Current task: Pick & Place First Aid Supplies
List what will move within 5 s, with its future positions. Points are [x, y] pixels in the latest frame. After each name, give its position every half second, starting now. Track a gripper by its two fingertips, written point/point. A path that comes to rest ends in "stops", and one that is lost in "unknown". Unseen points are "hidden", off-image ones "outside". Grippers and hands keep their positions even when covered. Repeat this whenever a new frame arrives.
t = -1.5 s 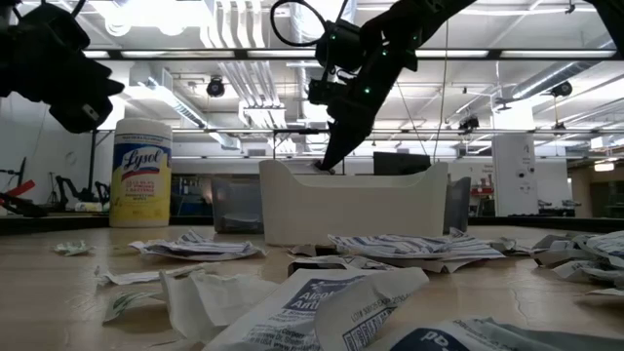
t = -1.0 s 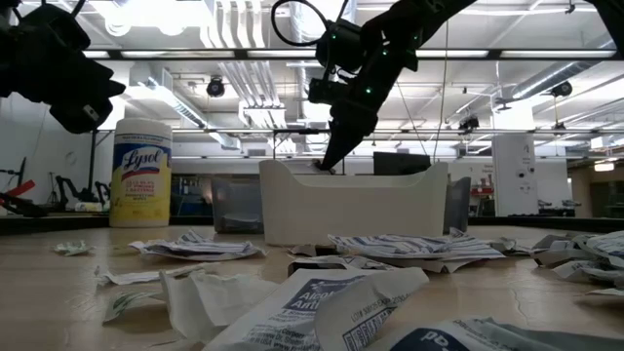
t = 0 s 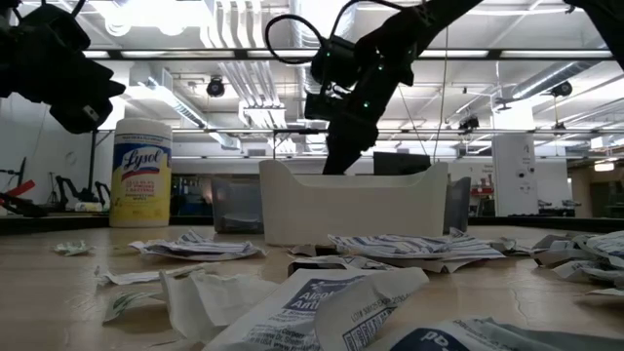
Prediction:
robot's right gripper: [319, 186]/[319, 186] [315, 184]/[315, 184] [342, 103]/[342, 106] [433, 47]/[433, 47] outside outside outside outside outside outside outside

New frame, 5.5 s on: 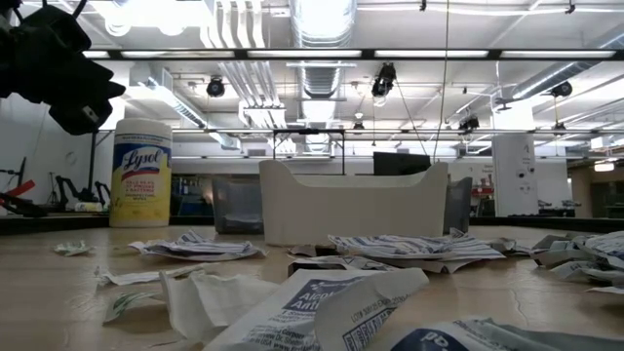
small white wipe packet: hidden hidden hidden hidden hidden hidden hidden [349, 73] [311, 65] [290, 52] [285, 52]
robot's left gripper: [120, 106]/[110, 95] [120, 107]/[110, 96] [119, 112]/[110, 102] [119, 112]/[110, 102] [119, 112]/[110, 102] [125, 88]/[116, 76] [132, 25]/[122, 8] [133, 19]/[122, 1] [179, 22]/[173, 7] [224, 46]/[227, 39] [255, 66]/[263, 55]
robot's right gripper: outside outside outside outside outside outside [523, 88]/[523, 88] [350, 78]/[350, 78] [319, 58]/[319, 58] [298, 47]/[298, 47] [294, 50]/[294, 50]

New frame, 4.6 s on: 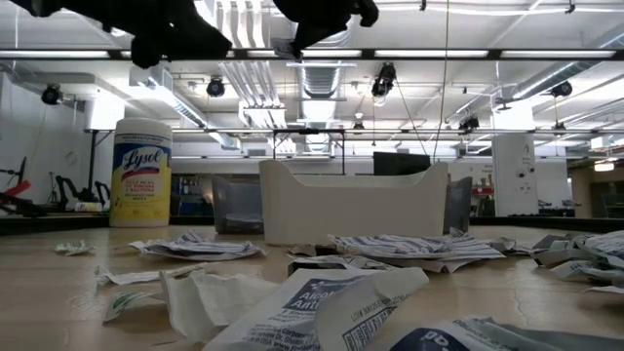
small white wipe packet: [286, 50] [285, 53] [284, 56] [284, 59] [281, 57] [270, 86] [259, 143] hidden hidden hidden hidden
robot's left gripper: [228, 52]/[232, 46] [261, 67]/[269, 56] [271, 61]/[281, 50] [277, 64]/[284, 52] [283, 58]/[283, 58] [273, 86]/[273, 86] [261, 148]/[261, 148] [270, 181]/[270, 181] [280, 190]/[280, 190] [266, 198]/[266, 198] [257, 206]/[257, 206]
robot's right gripper: [297, 47]/[297, 47] [295, 51]/[295, 51] [296, 54]/[296, 54] [295, 53]/[295, 53] [289, 49]/[289, 49] [308, 72]/[312, 71] [361, 77]/[363, 76] [393, 56]/[394, 56] [408, 46]/[409, 47] [425, 62]/[425, 64] [426, 64]/[426, 66]

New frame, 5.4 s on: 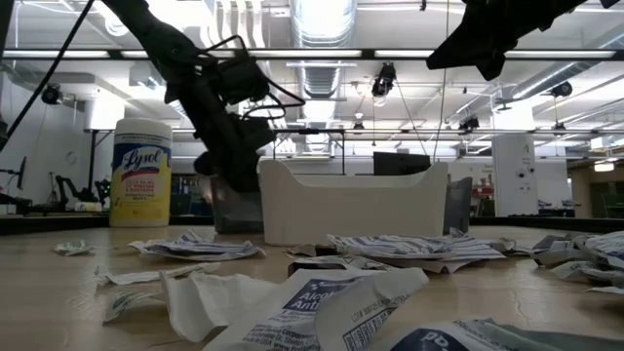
robot's left gripper: [259, 203]/[260, 203] [271, 159]/[277, 154] [233, 69]/[235, 55] [167, 62]/[160, 38] [127, 99]/[111, 73] [121, 103]/[104, 79] [126, 69]/[110, 46] [124, 56]/[109, 34] stops
robot's right gripper: [426, 64]/[426, 66] [426, 64]/[426, 66] [426, 65]/[426, 67] [426, 65]/[426, 67] [427, 48]/[427, 50] outside [602, 5]/[597, 11] outside outside outside outside

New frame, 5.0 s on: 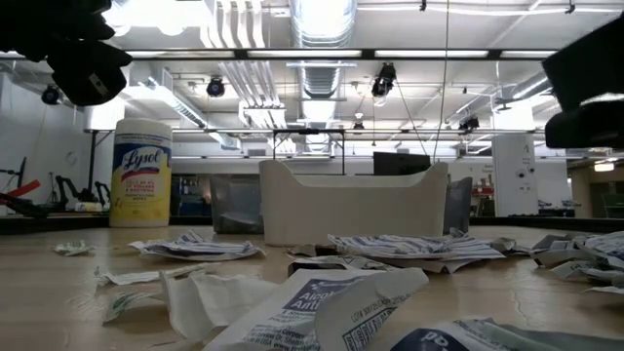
robot's left gripper: [125, 57]/[110, 35] [125, 58]/[110, 36] [123, 63]/[108, 41] [123, 63]/[108, 42] [123, 64]/[108, 42] [123, 64]/[108, 42] [124, 66]/[109, 44] [124, 68]/[109, 47] [127, 59]/[112, 37] [147, 3]/outside outside

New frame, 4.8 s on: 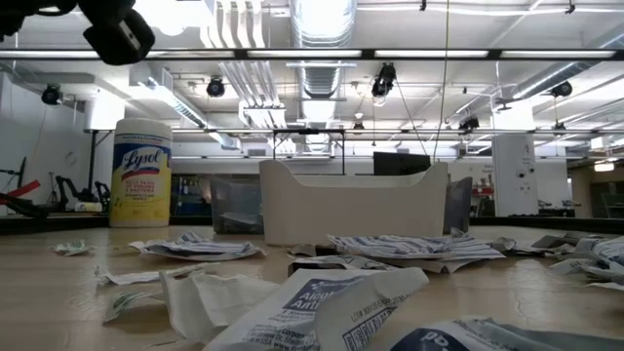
small white wipe packet: hidden hidden hidden hidden hidden hidden hidden hidden [247, 83] [250, 111] [267, 142]
robot's left gripper: outside outside outside outside outside outside outside [255, 11]/[255, 11] [265, 82]/[265, 82] [263, 103]/[263, 103] [278, 146]/[278, 146]
robot's right gripper: outside outside outside outside outside outside outside [323, 8]/[322, 13] [400, 58]/[399, 59] [432, 51]/[431, 52] [457, 65]/[457, 66]

